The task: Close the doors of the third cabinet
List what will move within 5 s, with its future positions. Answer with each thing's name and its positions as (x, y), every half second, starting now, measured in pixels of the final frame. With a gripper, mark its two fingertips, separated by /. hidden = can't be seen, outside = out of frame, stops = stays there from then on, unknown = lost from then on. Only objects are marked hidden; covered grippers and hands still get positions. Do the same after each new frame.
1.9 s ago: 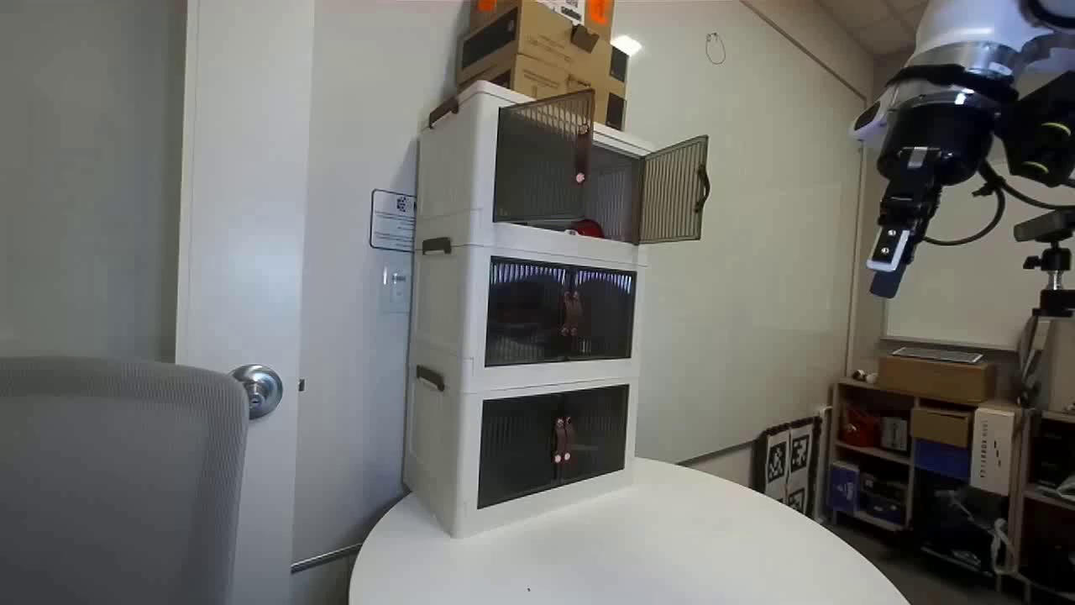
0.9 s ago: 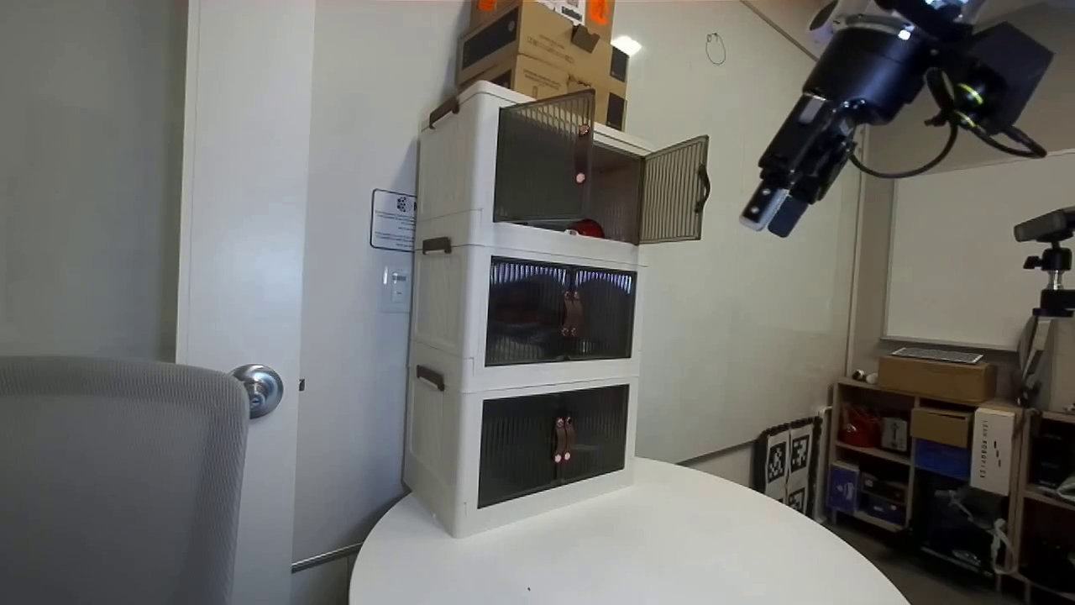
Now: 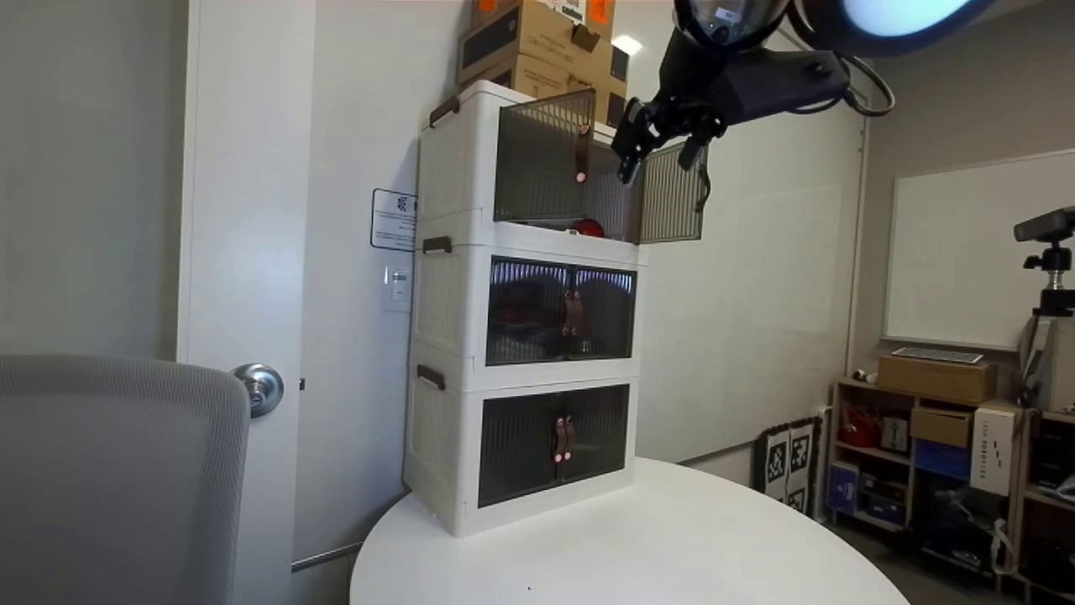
gripper: (678, 166)/(624, 182) (653, 142)/(599, 151) (626, 139)/(575, 151) (589, 178)/(541, 195) (599, 188)/(552, 206) (599, 192)/(553, 204) (617, 202)/(573, 206) (675, 206)/(635, 208) (690, 203)/(650, 198) (631, 200)/(590, 186) (578, 186)/(533, 168)

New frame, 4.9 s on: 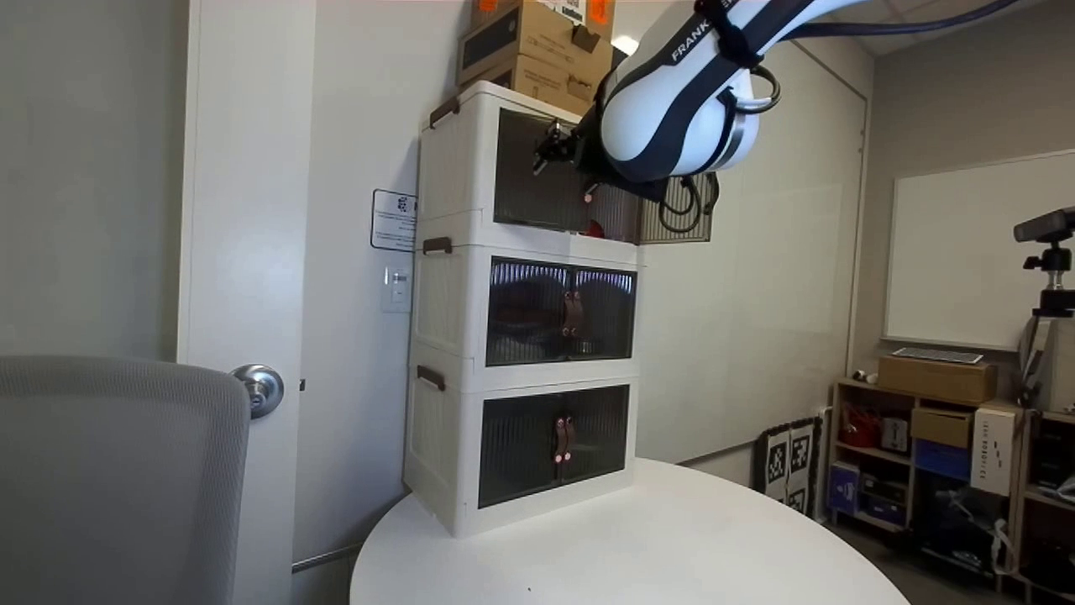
gripper: (580, 188)/(535, 171) (588, 165)/(543, 149) (589, 165)/(544, 158) (589, 171)/(557, 170) (576, 180)/(568, 181) (579, 178)/(568, 178) (642, 189)/(610, 187) (674, 205)/(639, 196) (694, 209)/(660, 195) (804, 116)/(771, 113) (966, 59)/(948, 47)

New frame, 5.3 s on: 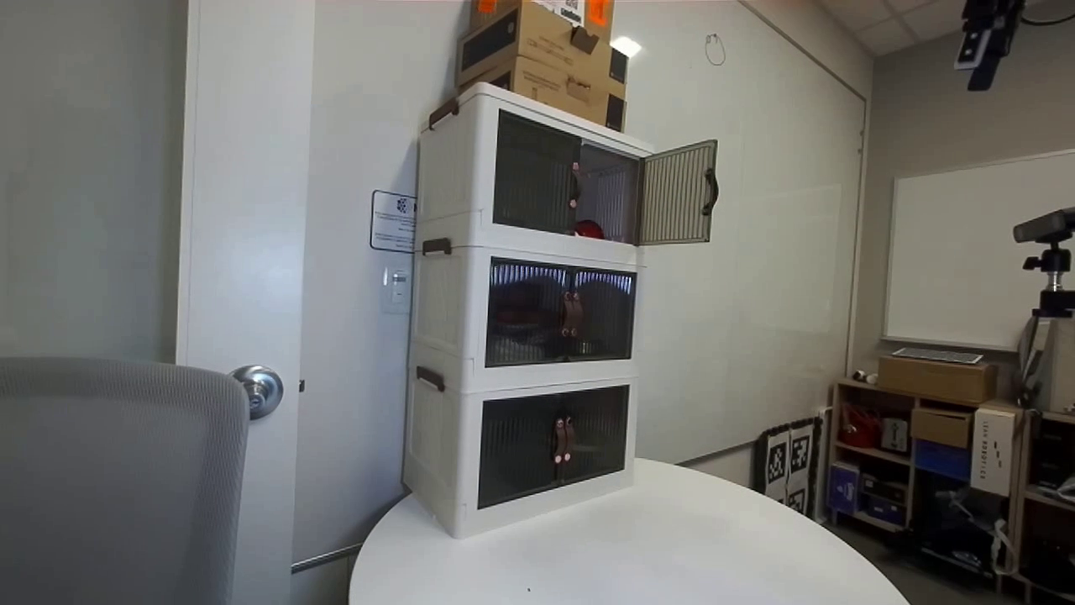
smoky ribbed cabinet door with brown handle: (677, 193) (677, 193) (677, 193) (677, 193) (677, 193) (677, 193) (677, 193) (676, 193) (670, 192) (655, 190) (630, 188)
gripper: (979, 90)/(965, 72) (976, 88)/(963, 70) (976, 88)/(963, 70) (969, 91)/(957, 72) (902, 109)/(889, 93) (836, 131)/(819, 130) (795, 159)/(780, 164) (745, 161)/(742, 162) (690, 165)/(690, 165) (665, 165)/(665, 165) (625, 159)/(625, 159)

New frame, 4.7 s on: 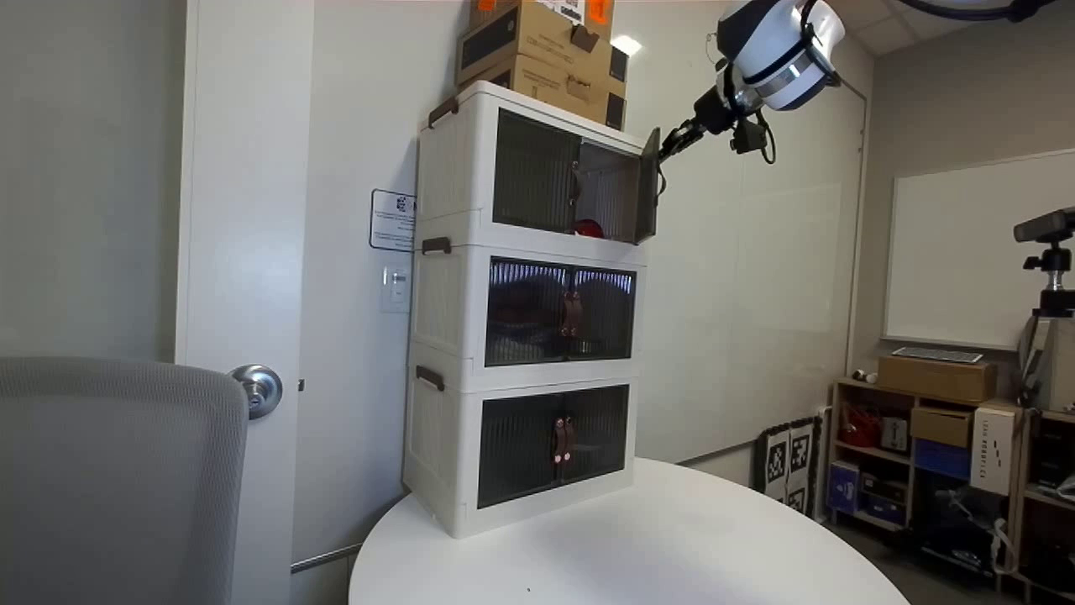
smoky ribbed cabinet door with brown handle: (647, 188) (623, 188) (615, 190) stops
gripper: (654, 164)/(653, 164) (616, 155)/(616, 155) (615, 160)/(614, 160) (621, 172)/(621, 172) (611, 182)/(611, 182) (611, 207)/(611, 207) (618, 221)/(618, 221) (599, 211)/(599, 211) (594, 215)/(594, 215) (596, 213)/(595, 214) (634, 176)/(621, 175)

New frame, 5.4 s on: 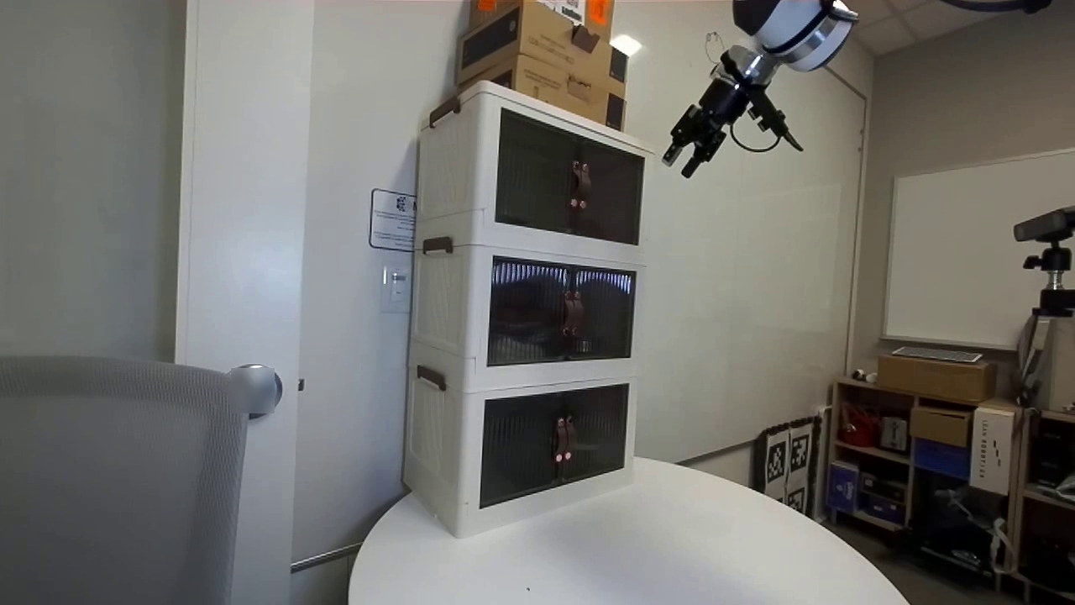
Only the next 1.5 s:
gripper: (685, 178)/(666, 168) (739, 223)/(711, 211) (793, 230)/(763, 211) (855, 237)/(836, 229)

